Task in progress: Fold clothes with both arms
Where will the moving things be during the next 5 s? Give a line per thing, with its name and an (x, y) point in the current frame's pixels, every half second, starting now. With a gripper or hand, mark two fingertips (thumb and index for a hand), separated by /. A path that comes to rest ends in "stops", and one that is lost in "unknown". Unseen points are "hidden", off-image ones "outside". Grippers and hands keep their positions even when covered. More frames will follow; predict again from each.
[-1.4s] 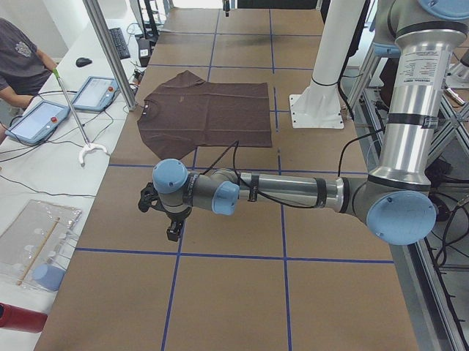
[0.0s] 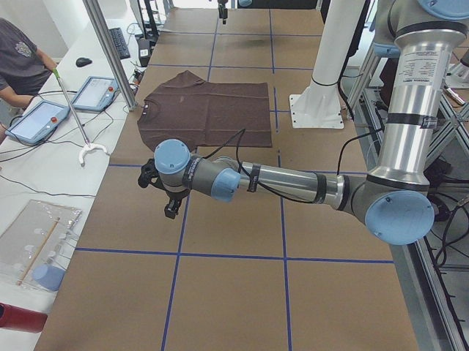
robot's left gripper: (175, 213)/(186, 189) (173, 208)/(185, 185) (174, 208)/(185, 186) (174, 209)/(185, 186) (174, 210)/(185, 187) (174, 210)/(185, 187) (174, 209)/(185, 187) (174, 209)/(185, 186) (174, 207)/(185, 184) (174, 207)/(185, 184) (173, 202)/(183, 179)
robot's right gripper: (225, 23)/(222, 18) (205, 45)/(205, 39) (187, 62)/(191, 56) (185, 69)/(190, 64) (185, 71)/(190, 67) (185, 73)/(190, 69) (187, 72)/(189, 70) (186, 72)/(186, 72) (182, 84)/(183, 84) (178, 90)/(178, 90) (174, 94)/(178, 90)

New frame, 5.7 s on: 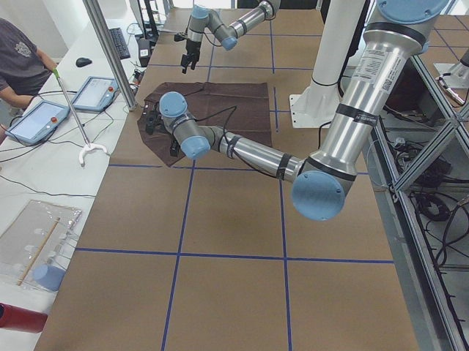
robot's left gripper: (176, 153)/(181, 134) (170, 153)/(172, 136) (164, 163)/(166, 149) (168, 165)/(171, 153) (167, 167)/(169, 156) (167, 166)/(169, 158) (168, 162)/(168, 162) (167, 161)/(167, 160) (164, 164)/(165, 158) stops
robot's right gripper: (184, 74)/(192, 70) (192, 52)/(199, 50) (197, 44)/(204, 43) stops

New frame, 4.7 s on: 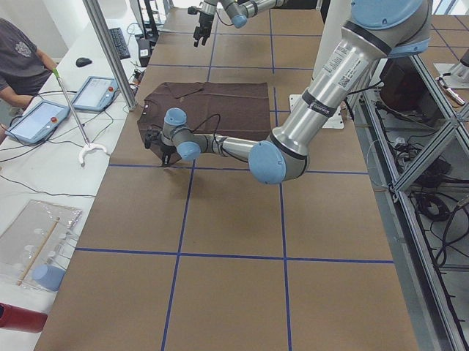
robot's left gripper: (164, 167)/(165, 161) (165, 166)/(166, 160) (165, 167)/(166, 160) (167, 166)/(168, 161) (169, 159)/(169, 158) (174, 135)/(174, 134) (179, 123)/(179, 123) (177, 122)/(177, 121) (182, 123)/(181, 115) (198, 120)/(198, 110) (209, 123)/(209, 112)
robot's right gripper: (196, 47)/(203, 45) (196, 47)/(203, 45) (196, 47)/(203, 46) (196, 48)/(203, 46) (196, 48)/(204, 46) (196, 48)/(204, 46) (197, 49)/(204, 47) (198, 50)/(205, 48) (208, 59)/(214, 56) (238, 76)/(245, 70) (257, 85)/(264, 79)

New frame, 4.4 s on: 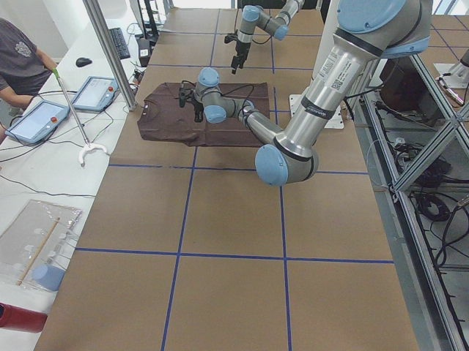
hand on the left: (32, 99)/(27, 108) (32, 99)/(27, 108) (32, 99)/(27, 108) (32, 99)/(27, 108) (32, 99)/(27, 108) (32, 99)/(27, 108) (32, 99)/(27, 108) (32, 99)/(27, 108) (32, 99)/(27, 108) (38, 86)/(40, 91) (8, 44)/(13, 50)
robot's left gripper: (196, 121)/(196, 111) (208, 122)/(208, 111) (210, 125)/(210, 114) (210, 127)/(210, 115) (210, 127)/(210, 115) (227, 125)/(225, 113) (260, 141)/(257, 129) (271, 147)/(267, 137) (271, 148)/(268, 140) (270, 140)/(270, 140) (274, 140)/(274, 139)
robot's right gripper: (235, 74)/(242, 69) (256, 84)/(263, 79) (261, 85)/(267, 79) (265, 85)/(270, 80) (268, 83)/(268, 83) (268, 81)/(268, 81) (268, 79)/(268, 79) stops

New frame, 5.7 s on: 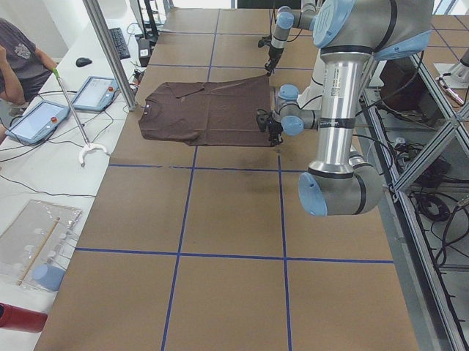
robot's left gripper: (272, 146)/(270, 141) (271, 146)/(270, 141) (271, 144)/(270, 143) (271, 144)/(270, 144) (272, 147)/(270, 142) (271, 144)/(271, 143) (275, 130)/(275, 130) (278, 117)/(278, 117) (244, 111)/(244, 111) (200, 116)/(200, 116) (178, 117)/(178, 117)
robot's right gripper: (269, 75)/(269, 75) (269, 75)/(269, 75) (269, 75)/(269, 75) (269, 75)/(269, 75) (269, 75)/(269, 75) (269, 75)/(269, 75) (273, 72)/(274, 72) (281, 61)/(281, 61) (252, 63)/(253, 63) (218, 65)/(218, 65) (195, 67)/(196, 67)

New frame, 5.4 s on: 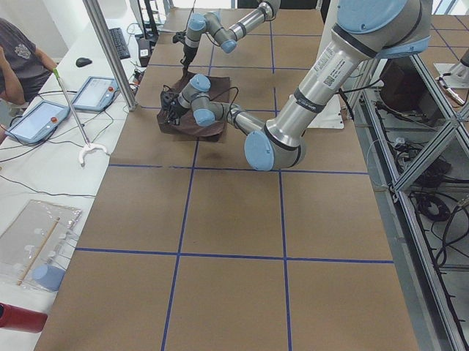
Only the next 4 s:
brown T-shirt: (195, 107) (195, 108) (195, 108) (195, 108) (195, 108) (199, 107) (208, 103) (230, 97) (257, 91)
robot's left gripper: (167, 123)/(167, 123) (167, 134)/(166, 128) (169, 135)/(169, 127) (170, 137)/(170, 128) (171, 136)/(170, 128) (171, 138)/(170, 129) (171, 139)/(170, 130) (184, 130)/(183, 121) (210, 112)/(208, 101)
robot's right gripper: (186, 69)/(187, 69) (185, 71)/(187, 69) (209, 76)/(214, 72) (222, 77)/(228, 73) (226, 80)/(231, 75) (229, 79)/(230, 78) (239, 75)/(239, 75) (287, 72)/(288, 72) (290, 73)/(293, 69)

